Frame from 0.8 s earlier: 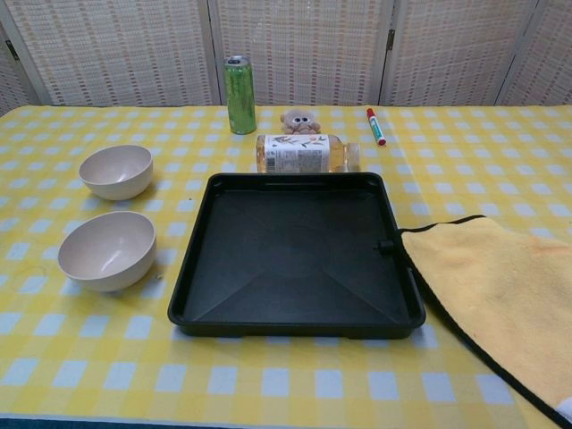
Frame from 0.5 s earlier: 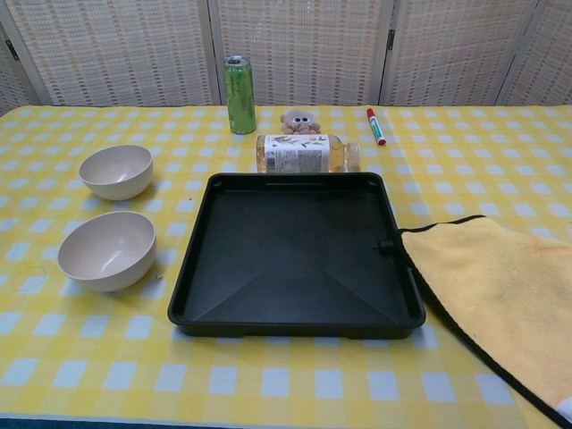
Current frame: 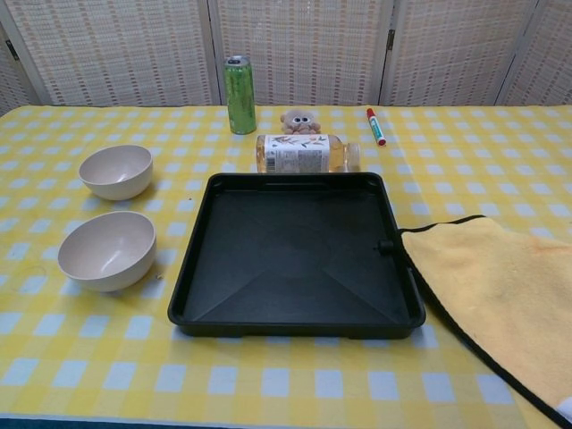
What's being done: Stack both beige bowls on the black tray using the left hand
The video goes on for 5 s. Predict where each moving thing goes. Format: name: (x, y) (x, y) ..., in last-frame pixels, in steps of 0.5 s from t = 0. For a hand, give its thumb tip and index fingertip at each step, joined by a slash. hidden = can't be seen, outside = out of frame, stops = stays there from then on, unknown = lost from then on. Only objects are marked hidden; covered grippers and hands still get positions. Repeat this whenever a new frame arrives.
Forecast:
beige bowl: (107, 251) (107, 251) (107, 251) (107, 251) (111, 246) (112, 226) (102, 165) (117, 150) (212, 172) (274, 214) (285, 231)
robot hand: outside outside (39, 292)/(55, 256) (85, 287)/(96, 262) (95, 281)/(97, 267) (84, 252)/(84, 241) (76, 191)/(75, 179) (92, 176)/(91, 164) (182, 195)/(183, 183) (246, 239)/(248, 227) (256, 258)/(291, 204)

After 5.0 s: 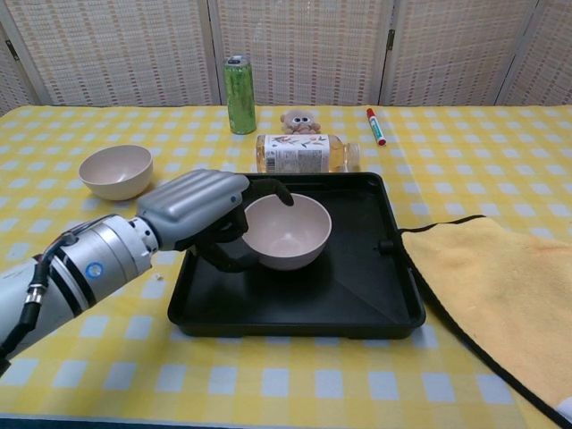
beige bowl: (116, 172) (116, 172) (116, 172) (116, 172) (122, 173) (152, 166) (191, 164) (257, 183) (285, 200) (296, 213) (290, 223)
robot hand: (256, 258)/(291, 204) (185, 224)/(211, 184) (122, 196)/(140, 170) (104, 195)/(114, 179) (111, 193)/(113, 184) (130, 185)/(132, 175) (161, 187)/(165, 177) (225, 208)/(228, 196) (255, 225)/(258, 214) (269, 237)/(273, 228) (262, 241)/(271, 232)

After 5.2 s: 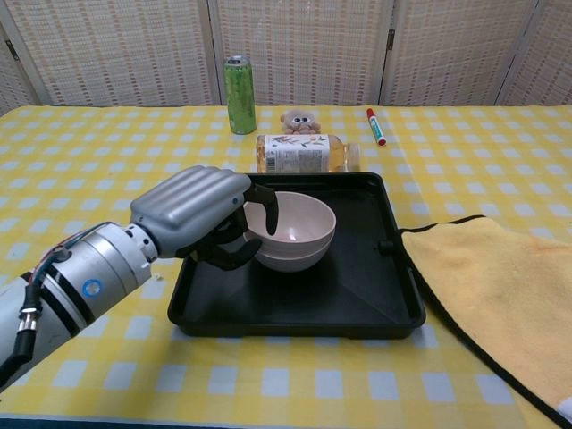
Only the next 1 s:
robot hand: (259, 242)/(271, 233) (227, 236)/(265, 150) outside

